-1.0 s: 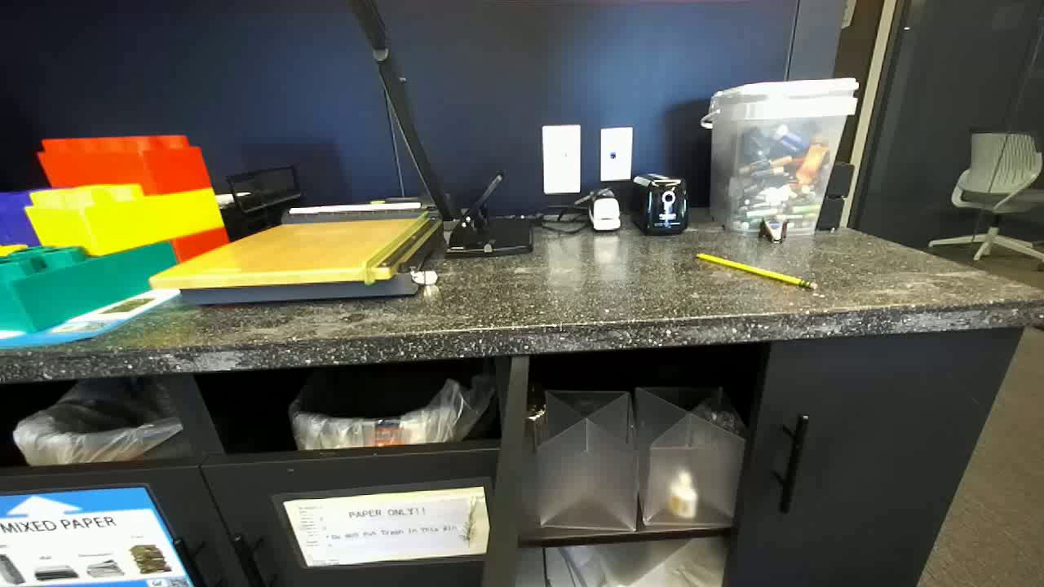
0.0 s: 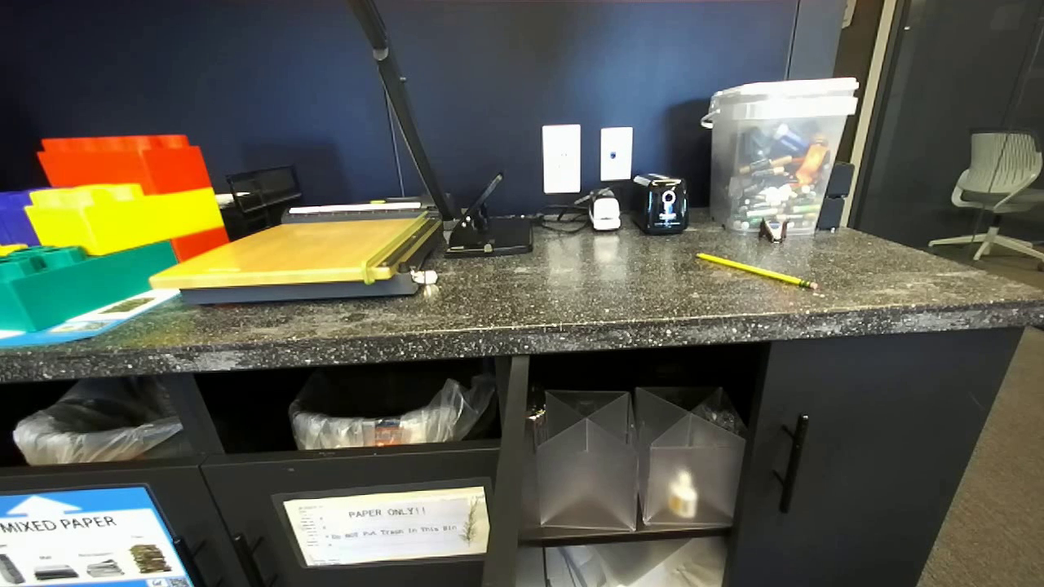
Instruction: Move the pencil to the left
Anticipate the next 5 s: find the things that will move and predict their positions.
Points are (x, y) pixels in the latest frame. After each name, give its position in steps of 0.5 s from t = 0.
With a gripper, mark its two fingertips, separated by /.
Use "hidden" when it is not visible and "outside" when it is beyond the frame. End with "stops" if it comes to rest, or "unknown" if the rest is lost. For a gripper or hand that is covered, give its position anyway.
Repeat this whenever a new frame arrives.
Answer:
yellow pencil: (757, 271) (757, 271) (757, 271) (757, 271) (757, 271) (757, 271) (757, 271) (777, 267) (738, 262) (665, 256) (588, 263)
gripper: outside outside (873, 110)/(778, 107) (815, 198)/(735, 194) (798, 245)/(723, 240) (798, 272)/(727, 266) (809, 281)/(751, 279) (794, 280)/(776, 280) (782, 281)/(774, 281) (690, 263)/(683, 262) (584, 282)/(578, 281)

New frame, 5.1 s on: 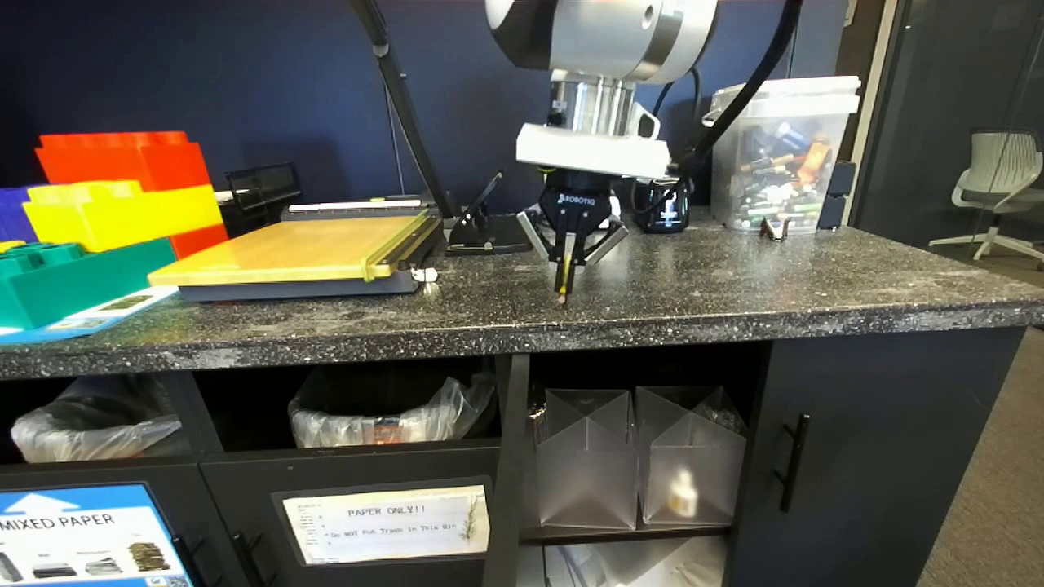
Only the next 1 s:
yellow pencil: (566, 269) (547, 282) (537, 283)
gripper: (566, 289)/(560, 288) (557, 292)/(540, 289) (590, 251)/(533, 242)

